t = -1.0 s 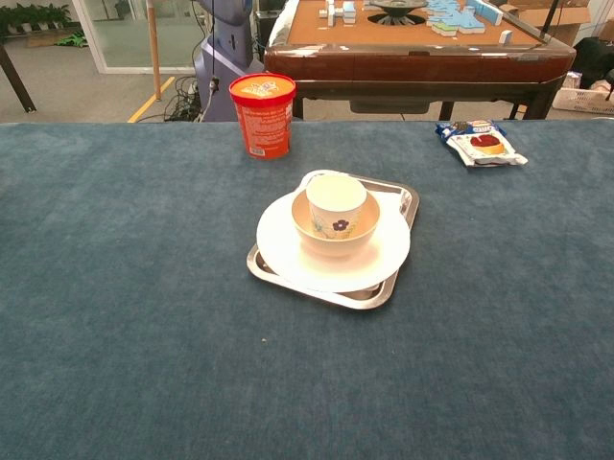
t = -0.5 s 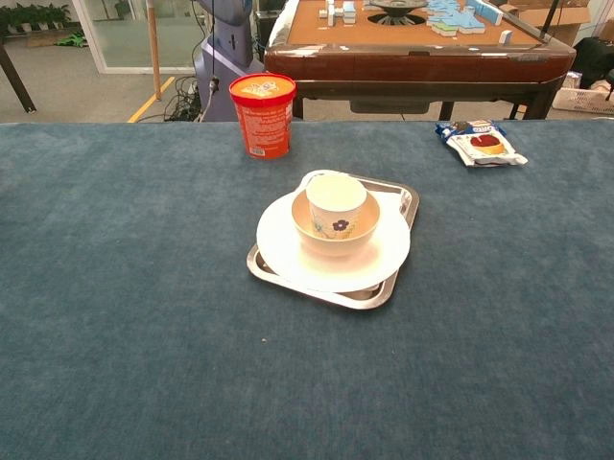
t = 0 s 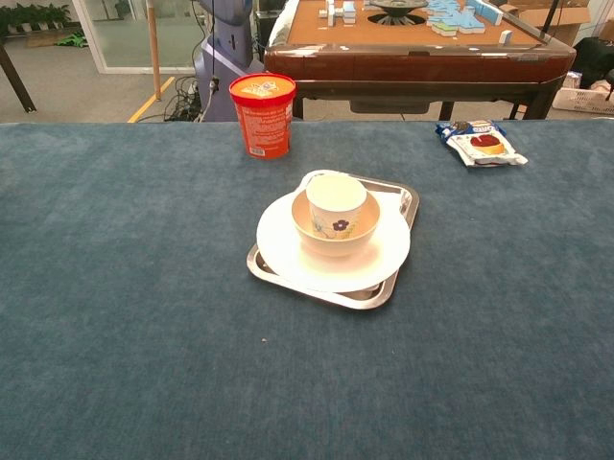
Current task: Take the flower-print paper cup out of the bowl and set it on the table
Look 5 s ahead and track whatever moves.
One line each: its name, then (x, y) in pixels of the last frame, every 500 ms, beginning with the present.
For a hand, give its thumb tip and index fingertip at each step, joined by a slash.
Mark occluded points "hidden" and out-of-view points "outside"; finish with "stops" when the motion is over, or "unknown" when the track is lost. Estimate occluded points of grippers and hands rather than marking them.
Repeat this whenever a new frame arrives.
flower-print paper cup: (336, 207) (336, 207) (336, 207) (336, 207) (336, 207) (336, 207) (336, 207) (335, 207) (338, 205) (344, 199) (341, 187)
five-fingered robot hand: outside (537, 176)/(542, 155) (436, 181)/(438, 160) (407, 197)/(408, 175) (379, 202)/(377, 181) (364, 205)/(359, 189) (361, 210)/(356, 195) (358, 210)/(354, 199) (355, 204)/(356, 199) (353, 197)/(357, 190) (344, 184)/(350, 175)

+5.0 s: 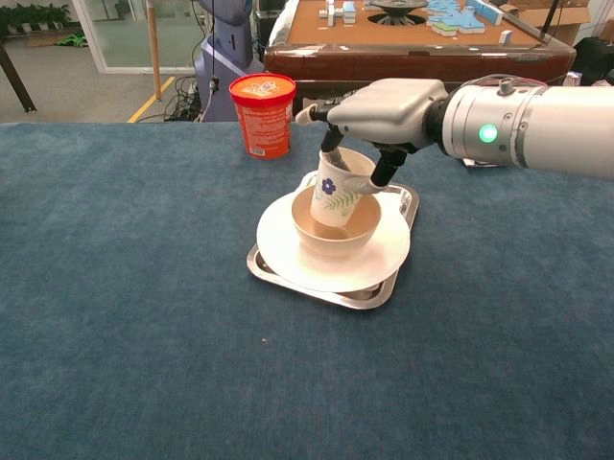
flower-print paper cup: (341, 187) (319, 170) (293, 180) (309, 224) (327, 266) (335, 298) (347, 307) (350, 311) stops
five-fingered robot hand: (344, 184)/(350, 175) (326, 166)/(332, 155) (302, 175)/(307, 164) (322, 221)/(324, 209) (342, 266)/(342, 255) (351, 299)/(350, 288) (361, 310)/(360, 299) (380, 323)/(366, 301) (408, 316)/(377, 279) (459, 256)/(435, 215) (518, 213)/(499, 171)

